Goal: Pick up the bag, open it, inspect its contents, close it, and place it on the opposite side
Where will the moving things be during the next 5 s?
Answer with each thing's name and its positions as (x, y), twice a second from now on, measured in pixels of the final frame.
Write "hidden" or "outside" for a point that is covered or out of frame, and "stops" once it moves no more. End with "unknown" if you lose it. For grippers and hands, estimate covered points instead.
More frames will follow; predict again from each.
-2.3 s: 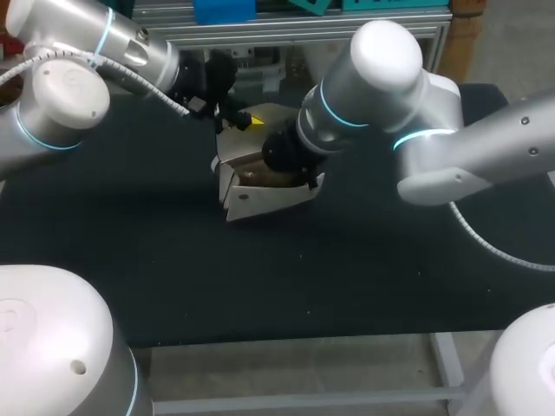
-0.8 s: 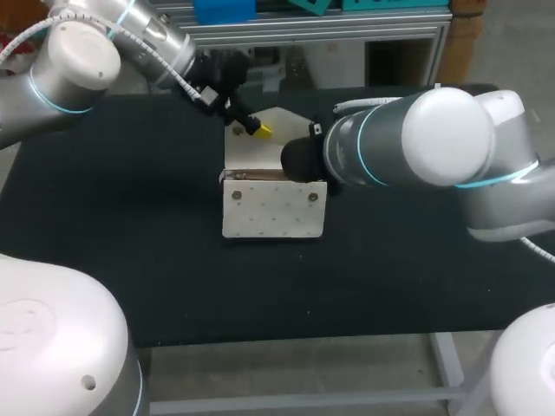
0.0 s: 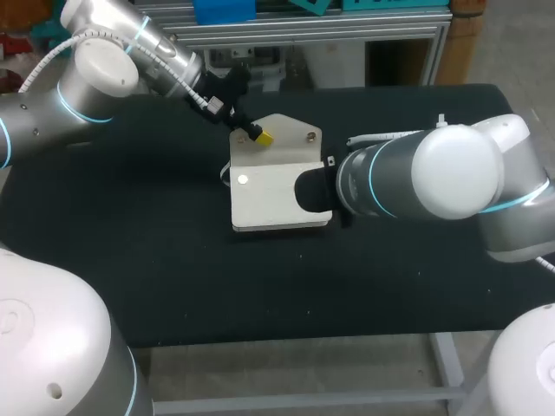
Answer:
white handbag: (278, 179) (278, 182) (278, 185) (278, 186) (279, 186) (279, 187) (279, 187) (280, 189) (280, 196) (280, 202) (281, 203)
robot's left gripper: (266, 135) (265, 144) (266, 146) (268, 147) (269, 149) (270, 150) (269, 151) (269, 153) (272, 166) (272, 187) (271, 190)
robot's right gripper: (320, 185) (318, 205) (317, 211) (317, 213) (315, 208) stops

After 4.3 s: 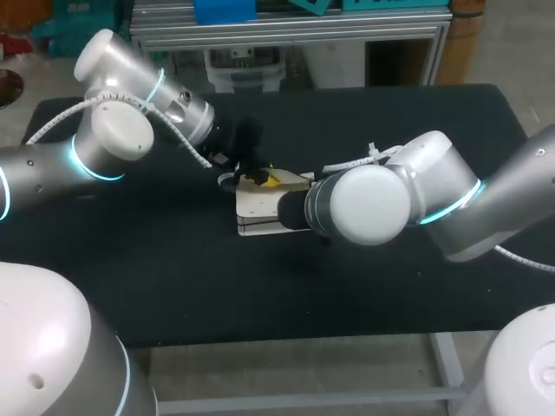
robot's left gripper: (273, 179) (272, 193) (268, 185) (267, 178) (267, 190) (271, 197) (266, 185) (267, 202) (268, 189) (263, 183) (266, 198)

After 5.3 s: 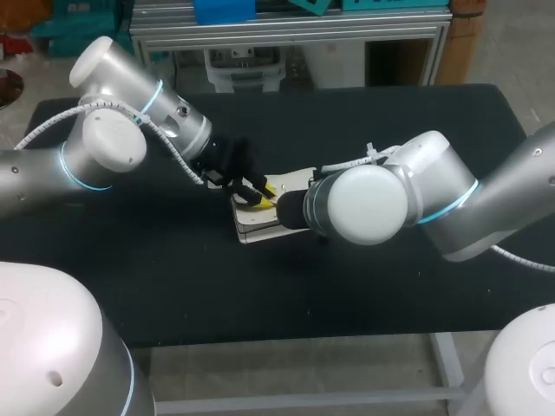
robot's left gripper: (268, 198) (260, 185) (257, 170) (250, 164) (230, 169) (234, 164) (233, 158) (228, 162) (231, 166) (231, 167) (226, 179)
robot's right gripper: (312, 205) (312, 205) (309, 205) (310, 196) (326, 160) (333, 154) (331, 147) (335, 140) (337, 139) (335, 145) (333, 160)

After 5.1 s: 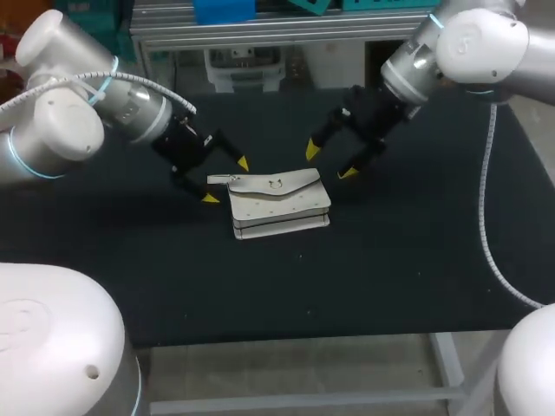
robot's left gripper: (227, 180) (230, 186) (229, 188) (227, 187) (232, 193) (236, 190) (239, 184) (240, 188) stops
robot's right gripper: (330, 164) (325, 174) (315, 184) (318, 181) (309, 182) (314, 188) (316, 185) (320, 185) (320, 182) (324, 174) (321, 175)

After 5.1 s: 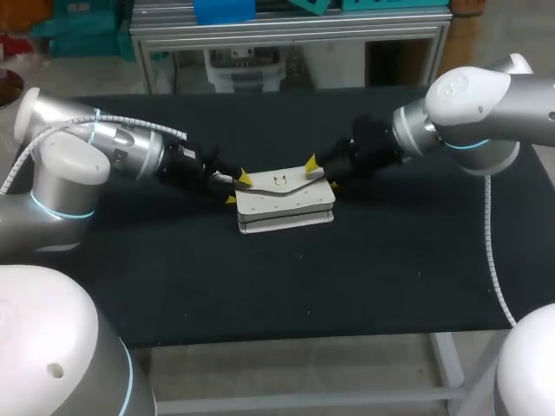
white handbag: (284, 198) (283, 198) (283, 198) (284, 198) (285, 198) (283, 199) (278, 200) (275, 201) (280, 201) (303, 197) (324, 188)
robot's left gripper: (241, 188) (239, 188) (240, 190) (240, 193) (239, 190) (239, 195) (227, 194) (217, 195) (212, 196) (203, 188) (193, 179)
robot's right gripper: (319, 177) (318, 176) (318, 177) (319, 176) (324, 176) (322, 178) (323, 186) (321, 193) (320, 189) (350, 184) (373, 174)

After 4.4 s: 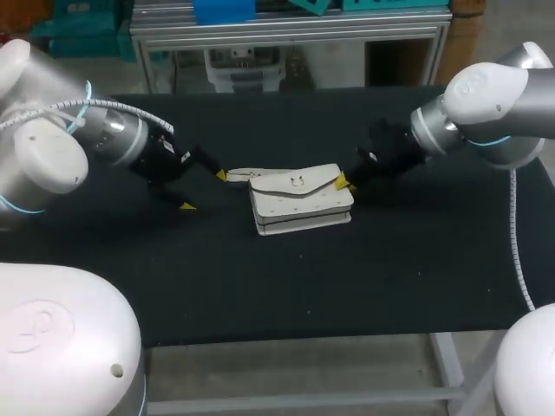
white handbag: (299, 198) (320, 189) (340, 180) (370, 169) (414, 152) (446, 134) (455, 129) (458, 126) (450, 131) (439, 137) (415, 147)
robot's left gripper: (205, 189) (193, 180) (195, 176) (178, 165) (171, 161) (170, 161) (173, 159) (175, 160) (176, 159) (178, 159) (181, 160)
robot's right gripper: (342, 186) (373, 174) (374, 174) (417, 153) (457, 144) (489, 125) (497, 124) (504, 117) (493, 125) (483, 128) (458, 138)

